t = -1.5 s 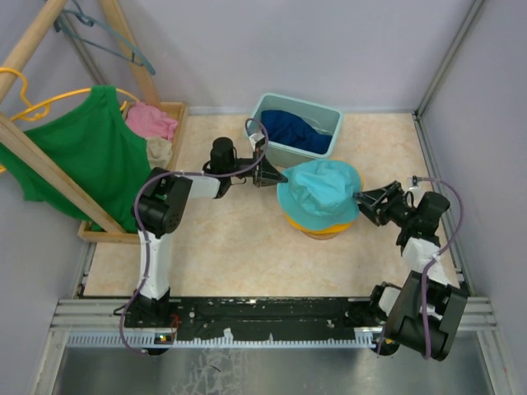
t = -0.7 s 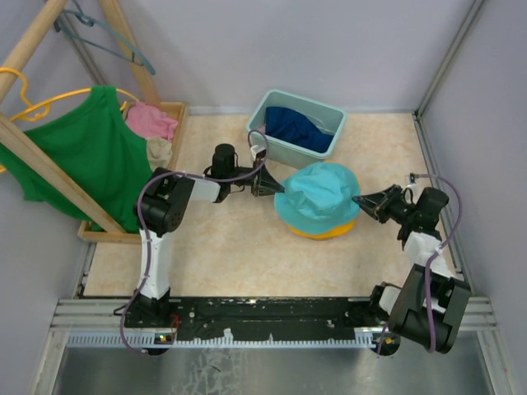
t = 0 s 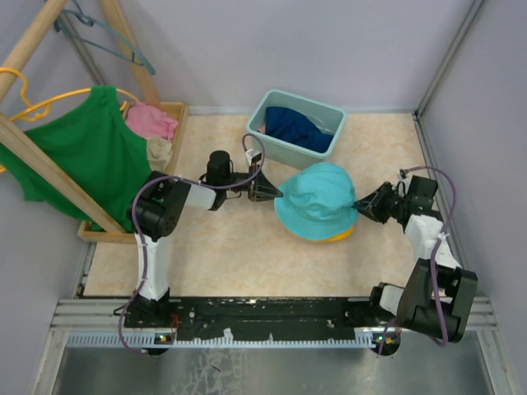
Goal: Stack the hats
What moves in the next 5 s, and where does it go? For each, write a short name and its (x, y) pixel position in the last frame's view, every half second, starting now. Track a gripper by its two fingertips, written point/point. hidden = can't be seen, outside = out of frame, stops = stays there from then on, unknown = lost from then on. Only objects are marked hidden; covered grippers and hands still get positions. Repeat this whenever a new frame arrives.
dark blue bucket hat: (296, 131) (296, 131) (296, 131) (293, 132) (275, 136) (255, 143) (257, 145) (259, 141) (266, 132) (273, 122) (280, 122)
pink bucket hat: (285, 137) (285, 137) (285, 137) (282, 138) (265, 142) (246, 147) (246, 147) (246, 147) (245, 146) stops
light teal plastic bin: (296, 129) (296, 129) (296, 129) (294, 131) (275, 136) (253, 142) stops
robot's left gripper: (282, 196)/(282, 195) (262, 172)/(265, 167) (255, 91)/(268, 88) (262, 120)/(278, 119) (240, 124)/(259, 125) (241, 132)/(260, 134) (252, 139)/(273, 142) (259, 138)/(259, 138) (248, 73)/(248, 73) (269, 102)/(269, 102) (271, 98)/(271, 98)
robot's right gripper: (353, 204)/(355, 207) (364, 192)/(376, 204) (365, 186)/(379, 200) (366, 185)/(380, 199) (366, 186)/(380, 200) (366, 186)/(380, 200) (364, 186)/(379, 200) (366, 175)/(381, 188) (355, 120)/(371, 131) (337, 79)/(351, 89) (322, 131)/(322, 156)

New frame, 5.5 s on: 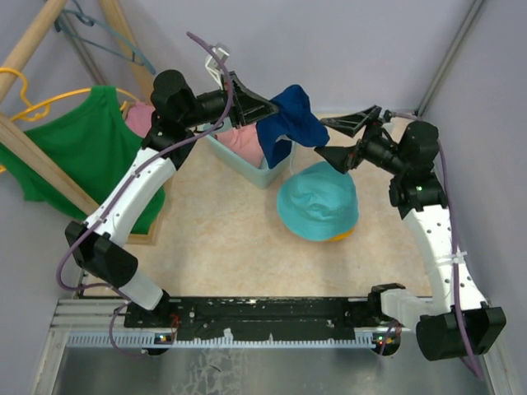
dark blue bucket hat: (289, 123) (289, 137) (290, 156) (309, 169) (317, 180) (325, 190) stops
robot's left gripper: (279, 107)/(279, 107) (273, 118)/(273, 118) (270, 148)/(270, 148) (286, 163)/(286, 163) (285, 166)/(289, 172) (269, 170)/(275, 174) (276, 183)/(281, 183) (276, 183)/(281, 181) (275, 180)/(281, 178) (280, 185)/(285, 182) (281, 194)/(289, 191)
robot's right gripper: (321, 121)/(315, 146) (318, 135)/(318, 136) (326, 145)/(326, 145) (344, 166)/(344, 166) (353, 195)/(353, 195) (353, 204)/(354, 205) (353, 204)/(354, 204) (353, 202)/(354, 203) stops

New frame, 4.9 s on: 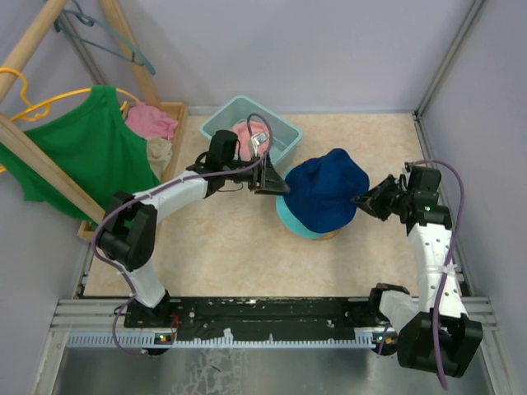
teal bucket hat: (315, 199) (315, 199) (316, 200) (315, 202) (311, 195) (307, 193) (306, 195) stops
dark blue bucket hat: (325, 191) (325, 191) (326, 191) (324, 193) (315, 195) (310, 193) (310, 196) stops
pink bucket hat: (244, 142) (244, 142) (244, 142) (242, 140) (237, 136) (233, 131) (231, 130) (237, 129) (243, 129) stops
light teal plastic bin: (252, 142) (252, 142) (252, 142) (248, 139) (240, 135) (234, 133) (232, 132) (239, 130) (247, 127) stops
robot's left gripper: (282, 193)/(289, 189) (283, 193)/(291, 189) (291, 187)/(294, 185) (288, 196)/(288, 196) (279, 196)/(279, 196) (277, 200)/(277, 200) (276, 198)/(276, 198) (275, 192)/(277, 190) (265, 182)/(271, 175) (249, 182)/(255, 174) (249, 206)/(255, 198)
robot's right gripper: (353, 200)/(353, 200) (353, 200)/(353, 200) (352, 199)/(353, 199) (351, 197)/(352, 197) (346, 207)/(346, 207) (342, 190)/(348, 195) (353, 182)/(360, 188) (356, 178)/(362, 183) (347, 171)/(354, 178) (339, 175)/(344, 182) (341, 185)/(341, 185)

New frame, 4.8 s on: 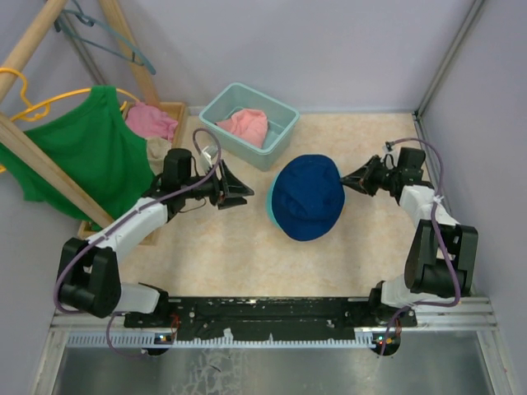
robot's left gripper: (247, 201)/(254, 193) (253, 206)/(259, 197) (267, 224)/(275, 215) (279, 226)/(288, 216) (283, 227)/(294, 218) (280, 234)/(291, 222) (286, 231)/(298, 220) (286, 224)/(289, 221) (272, 215)/(273, 213) (268, 207)/(271, 203) (271, 200)/(271, 199)
robot's right gripper: (341, 180)/(341, 181) (340, 199)/(340, 199) (341, 197)/(341, 197) (342, 197)/(342, 197) (343, 195)/(343, 195) (343, 194)/(343, 194) (343, 195)/(343, 196) (344, 196)/(344, 196) (346, 194)/(353, 202) (352, 170)/(358, 179) (342, 185)/(348, 197)

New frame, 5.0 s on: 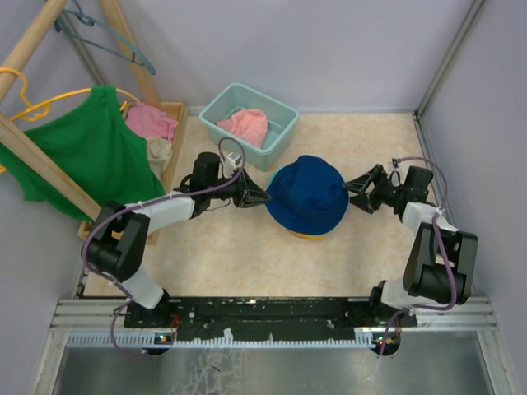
pink bucket hat: (245, 128) (245, 128) (245, 128) (245, 128) (245, 128) (245, 128) (244, 131) (227, 132) (214, 132) stops
light teal plastic bin: (249, 126) (249, 126) (249, 126) (249, 126) (249, 126) (249, 126) (247, 128) (229, 129) (215, 130) stops
robot's left gripper: (270, 199)/(271, 198) (272, 194)/(273, 193) (272, 207)/(272, 207) (269, 207)/(270, 205) (245, 184)/(248, 178) (236, 97)/(249, 93) (226, 123)/(238, 121) (189, 121)/(203, 119) (199, 115)/(218, 115) (211, 113)/(234, 116) (212, 125)/(235, 128)
robot's right gripper: (342, 186)/(347, 198) (340, 193)/(340, 193) (340, 197)/(340, 197) (342, 195)/(342, 196) (343, 189)/(348, 202) (350, 181)/(362, 199) (353, 181)/(366, 200) stops

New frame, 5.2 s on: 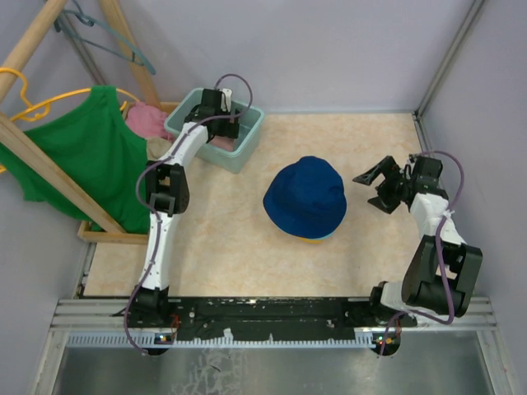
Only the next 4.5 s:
pink bucket hat: (214, 137) (222, 112) (229, 97) (237, 98) (245, 99) (249, 102) (248, 108) (248, 116) (248, 117) (249, 109)
robot's left gripper: (214, 131)/(236, 134) (230, 129)/(230, 129) (230, 70)/(230, 70) (240, 81)/(240, 81) (246, 79)/(246, 79) (246, 82)/(246, 82) (248, 91)/(248, 91) (249, 101)/(249, 101) (249, 99)/(249, 99) (251, 89)/(251, 89)
robot's right gripper: (355, 180)/(369, 199) (357, 177)/(371, 196) (361, 152)/(373, 172) (319, 110)/(324, 129) (294, 115)/(292, 139) (286, 114)/(285, 138) (278, 116)/(278, 139) (279, 117)/(278, 130) (277, 116)/(276, 131) (274, 124)/(273, 139)

